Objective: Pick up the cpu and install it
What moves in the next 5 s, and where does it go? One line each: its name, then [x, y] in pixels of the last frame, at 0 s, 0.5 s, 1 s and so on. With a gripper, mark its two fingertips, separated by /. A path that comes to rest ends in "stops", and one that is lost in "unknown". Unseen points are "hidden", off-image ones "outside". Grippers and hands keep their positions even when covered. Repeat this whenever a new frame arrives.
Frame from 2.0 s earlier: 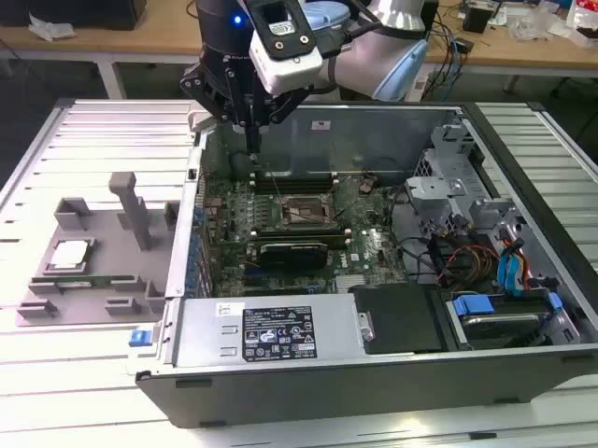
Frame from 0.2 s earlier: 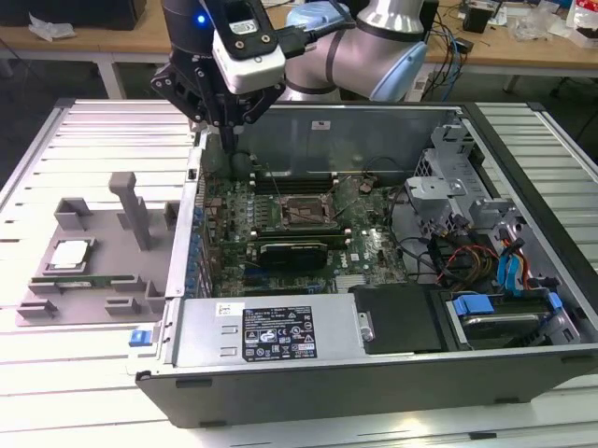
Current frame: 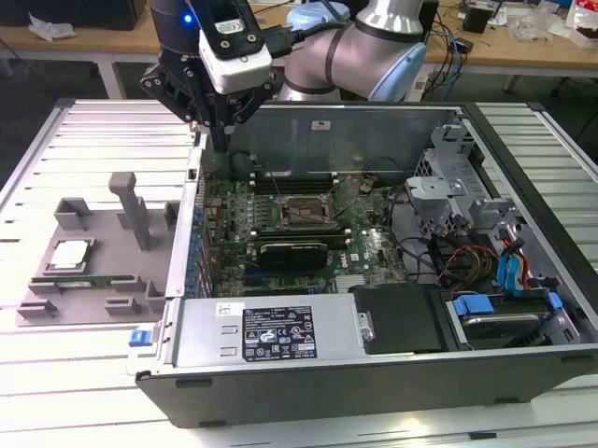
gripper: [226, 155]/[225, 155] [212, 155]/[212, 155] [195, 155]/[194, 155] [174, 156]/[173, 156] [151, 156]/[151, 156] [130, 156]/[130, 156] [116, 157]/[115, 157] [101, 157]/[100, 157] [86, 157]/[85, 157] [70, 161]/[69, 161] [58, 166]/[57, 166]

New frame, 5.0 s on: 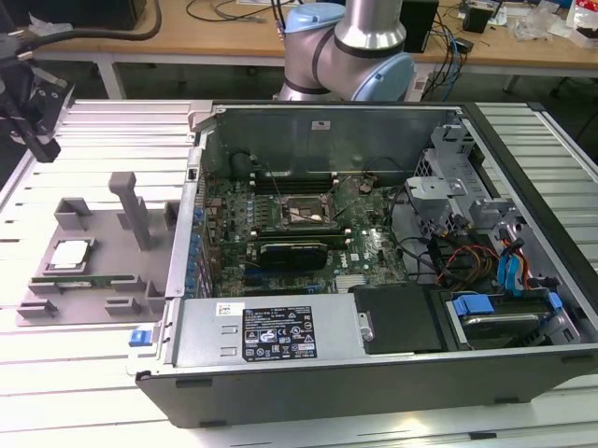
gripper: [58, 166]/[57, 166] [57, 172]/[57, 172] [59, 179]/[58, 179] [60, 180]/[59, 180] [60, 181]/[59, 181] [60, 183]/[60, 183] [62, 189]/[61, 189] [57, 194]/[57, 194] [55, 197]/[55, 197] [56, 201]/[56, 201] [57, 204]/[57, 204]

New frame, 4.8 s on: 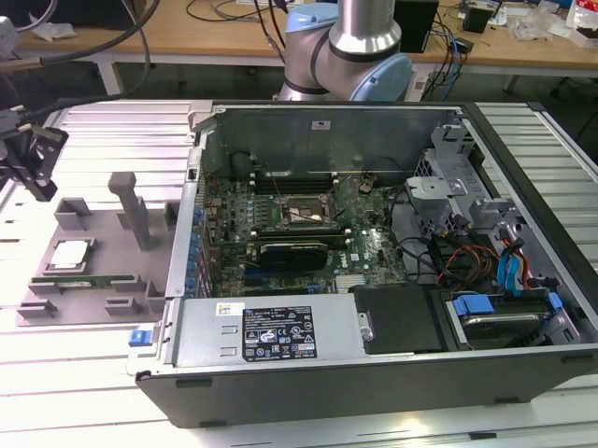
gripper: [57, 203]/[56, 203] [58, 207]/[58, 207] [60, 210]/[59, 210] [63, 215]/[62, 215] [65, 221]/[65, 221] [68, 227]/[68, 227] [71, 232]/[70, 232] [70, 236]/[70, 236] [72, 242]/[72, 242] [73, 249]/[73, 249] [75, 252]/[74, 252]

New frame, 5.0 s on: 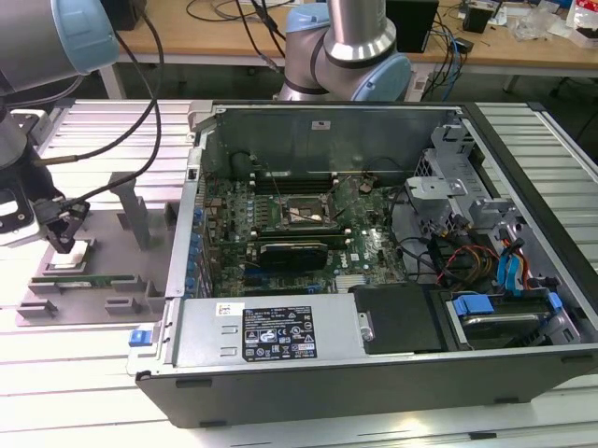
gripper: [75, 252]/[74, 252] [76, 252]/[73, 252] [84, 252]/[65, 252] [92, 251]/[54, 250] [93, 253]/[55, 253] [96, 256]/[58, 257] stops

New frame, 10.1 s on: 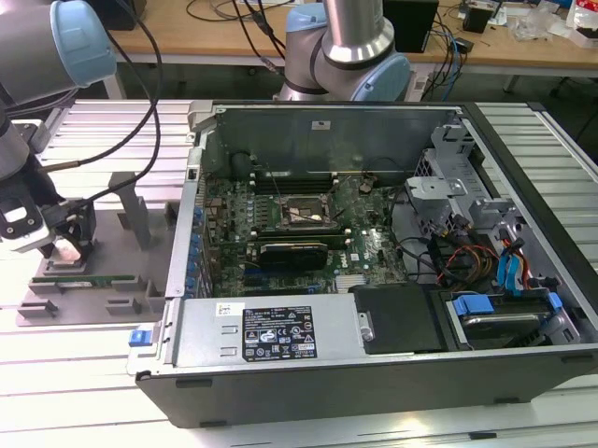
square silver CPU chip: [66, 249] [64, 247] [61, 244] [58, 241] [52, 234] [47, 226] [42, 219] [36, 211] [29, 200] [22, 190] [15, 179]
gripper: [92, 255]/[61, 257] [91, 253]/[60, 255] [88, 250]/[57, 252] [87, 247]/[55, 249] [82, 240]/[50, 242] [77, 232]/[44, 234] [72, 225]/[38, 227] [67, 217]/[32, 219] [61, 207]/[25, 209] [55, 199]/[19, 201] [49, 189]/[11, 191]

